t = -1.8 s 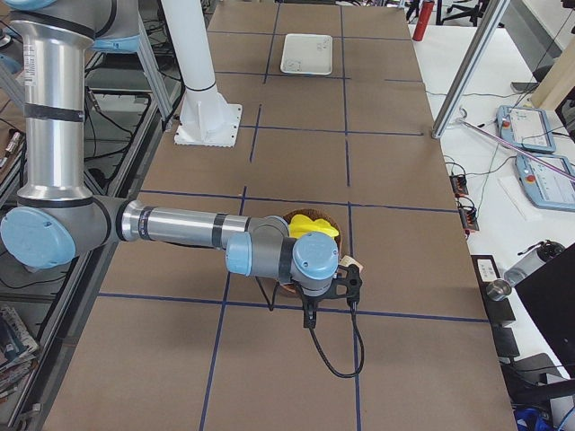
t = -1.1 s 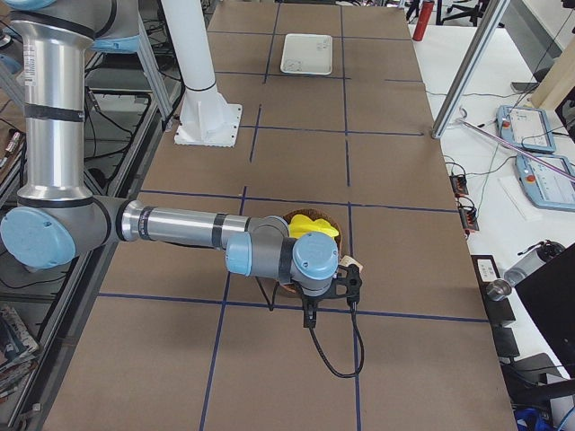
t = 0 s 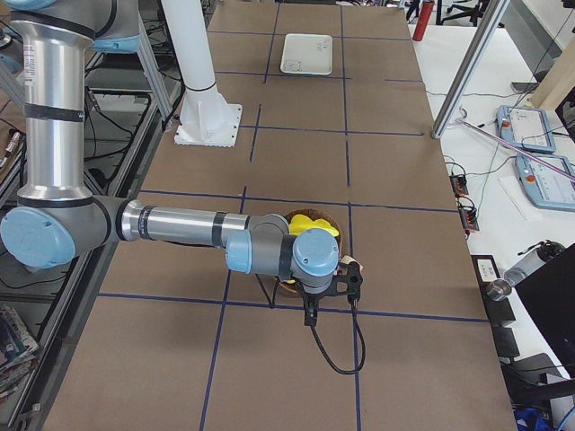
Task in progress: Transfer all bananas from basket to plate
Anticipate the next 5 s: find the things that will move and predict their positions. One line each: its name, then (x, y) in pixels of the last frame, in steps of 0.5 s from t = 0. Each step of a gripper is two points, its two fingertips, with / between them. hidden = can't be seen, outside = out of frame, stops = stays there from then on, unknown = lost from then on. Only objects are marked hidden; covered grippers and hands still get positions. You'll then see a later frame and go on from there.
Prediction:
robot's right gripper: (311, 281)/(310, 315) (312, 281)/(311, 315) (314, 277)/(313, 311) (320, 264)/(321, 297) (318, 250)/(323, 281) (304, 243)/(309, 272) (297, 247)/(302, 275) (293, 253)/(298, 280) (294, 254)/(298, 275) (294, 256)/(297, 269) (290, 250)/(293, 263)

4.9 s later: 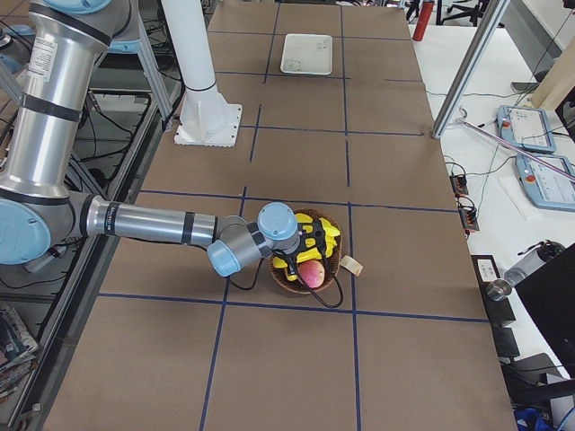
straight yellow banana: (299, 257) (310, 227) (317, 184) (324, 139) (326, 106) (318, 94) (310, 82) (309, 78) stops
robot's left gripper: outside/(322, 3) outside/(322, 3) outside/(323, 3) (335, 0)/(333, 5) (338, 17)/(339, 19) (339, 39)/(342, 38) (336, 58)/(343, 53) (321, 73)/(329, 67) (312, 81)/(319, 75) (310, 85)/(314, 81) (309, 84)/(312, 82)
robot's right gripper: (291, 251)/(293, 264) (295, 226)/(297, 239) (303, 180)/(306, 192) (319, 132)/(320, 143) (310, 101)/(310, 111) (297, 84)/(297, 94) (294, 81)/(295, 90) (295, 77)/(296, 87) (296, 76)/(297, 86) (296, 76)/(297, 86) (295, 71)/(297, 87)

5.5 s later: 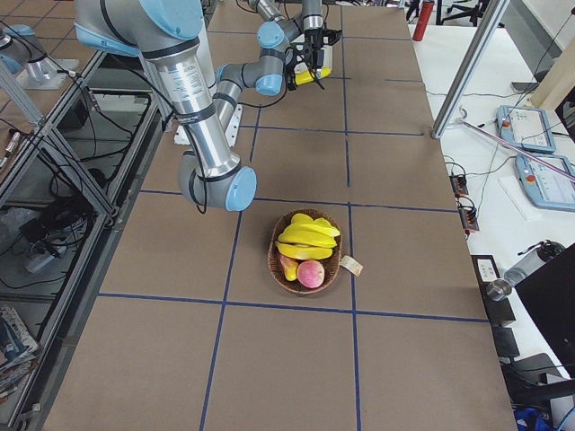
straight yellow banana: (311, 76) (311, 63) (311, 50) (312, 39) stops
robot's left gripper: (314, 83)/(317, 81) (326, 72)/(329, 72) (321, 53)/(322, 57) (317, 41)/(318, 45) (315, 41)/(316, 45) (315, 40)/(317, 45) (315, 38)/(317, 45) (317, 32)/(320, 42) (318, 21)/(322, 32) stops
robot's right gripper: (294, 65)/(295, 86) (295, 70)/(295, 91) (298, 81)/(296, 101) (299, 85)/(297, 105) (299, 85)/(298, 105) (300, 85)/(298, 105) (300, 84)/(298, 104) (302, 85)/(300, 106) (306, 108)/(305, 128) (307, 144)/(308, 163) (316, 153)/(314, 168)

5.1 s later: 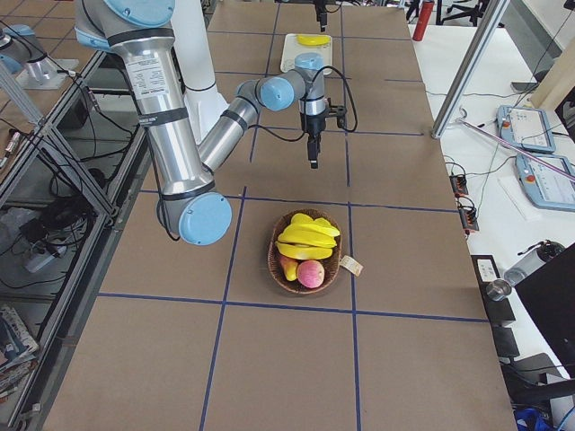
curved yellow banana: (306, 235) (306, 235) (306, 235) (306, 235) (306, 235) (306, 235) (306, 235) (307, 236) (307, 237) (311, 233) (318, 226)
robot's right gripper: (317, 154)/(314, 169) (312, 177)/(310, 190) (313, 195)/(311, 208) (312, 206)/(311, 218) (312, 212)/(310, 223) (312, 218)/(310, 228) (312, 221)/(311, 230) (312, 221)/(311, 231) (312, 223)/(310, 231) (313, 225)/(312, 230) (320, 221)/(319, 226)

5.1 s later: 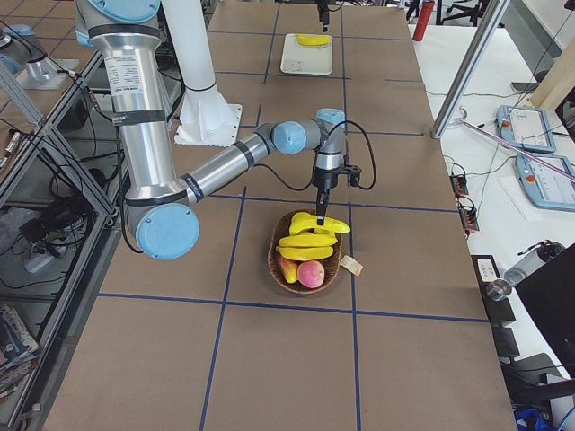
curved yellow banana: (319, 224) (322, 202) (324, 171) (323, 127) (312, 105) (300, 83) (300, 78) (301, 74) stops
robot's left gripper: (320, 23)/(324, 32) (320, 24)/(323, 33) (322, 24)/(325, 33) (325, 25)/(329, 33) (328, 35)/(333, 38) (325, 49)/(331, 46) (310, 62)/(315, 58) (305, 69)/(308, 64) (300, 72)/(304, 67) stops
robot's right gripper: (321, 219)/(320, 225) (320, 203)/(319, 210) (328, 164)/(328, 171) (323, 118)/(324, 126) (304, 91)/(304, 99) (295, 77)/(296, 86) (297, 73)/(298, 81) (297, 72)/(298, 80) (296, 66)/(297, 75) stops

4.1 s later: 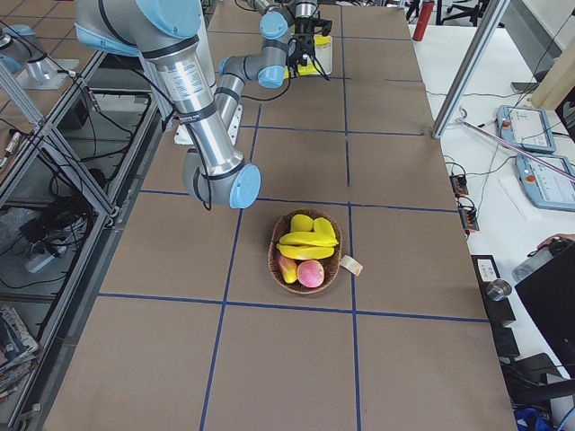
curved yellow banana: (303, 70) (303, 70) (303, 70) (303, 70) (304, 70) (305, 70) (306, 64) (308, 55) (309, 46) stops
robot's left gripper: (300, 72)/(303, 68) (299, 73)/(302, 69) (300, 75)/(303, 71) (301, 76)/(302, 74) (301, 76)/(303, 74) (306, 75)/(308, 74) (319, 71)/(321, 71) (326, 58)/(328, 59) (316, 46)/(318, 50) stops
robot's right gripper: (296, 66)/(297, 74) (295, 66)/(296, 74) (294, 65)/(295, 74) (294, 65)/(295, 74) (292, 58)/(295, 76) (289, 54)/(292, 76) (287, 58)/(290, 81) (290, 67)/(292, 90) (294, 71)/(295, 94) stops

